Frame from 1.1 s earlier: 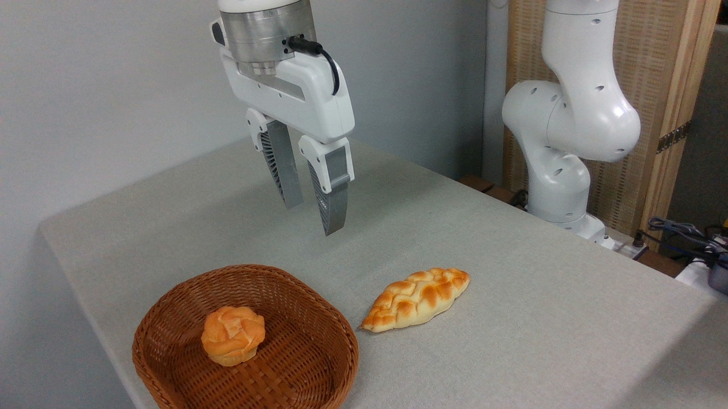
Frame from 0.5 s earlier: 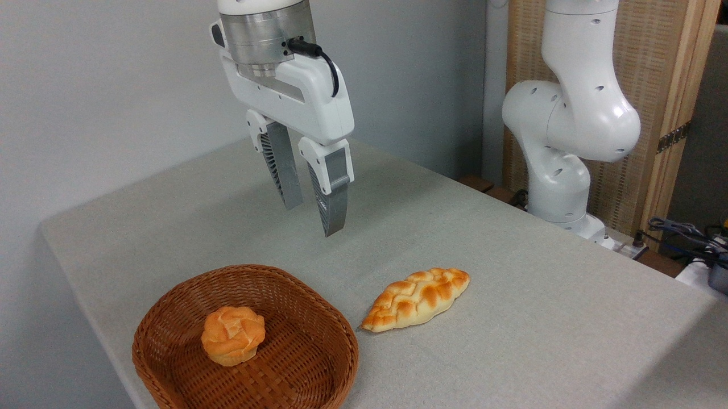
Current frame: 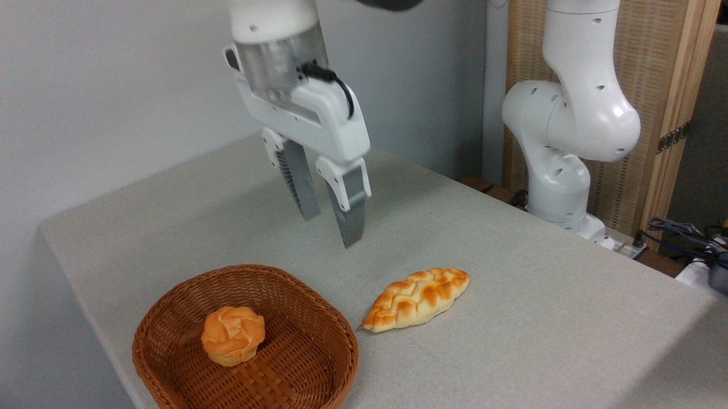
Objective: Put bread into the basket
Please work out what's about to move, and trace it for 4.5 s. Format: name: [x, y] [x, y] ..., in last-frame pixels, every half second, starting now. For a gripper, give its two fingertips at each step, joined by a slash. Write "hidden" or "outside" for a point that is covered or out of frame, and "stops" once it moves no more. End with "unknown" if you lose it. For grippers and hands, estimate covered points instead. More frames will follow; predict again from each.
long braided bread: [415, 299] [415, 299] [414, 297] [413, 297] [413, 298] [358, 261] [294, 265] [235, 302] [240, 340] [245, 378]
robot gripper: [311, 217]/[353, 244] [382, 259]/[415, 285] [412, 279]/[441, 306] [414, 285]/[437, 306] [414, 286]/[427, 298] [363, 251]/[372, 260] [305, 255]/[311, 265] [250, 292]/[256, 303] [252, 273]/[266, 291] [254, 254]/[276, 279]

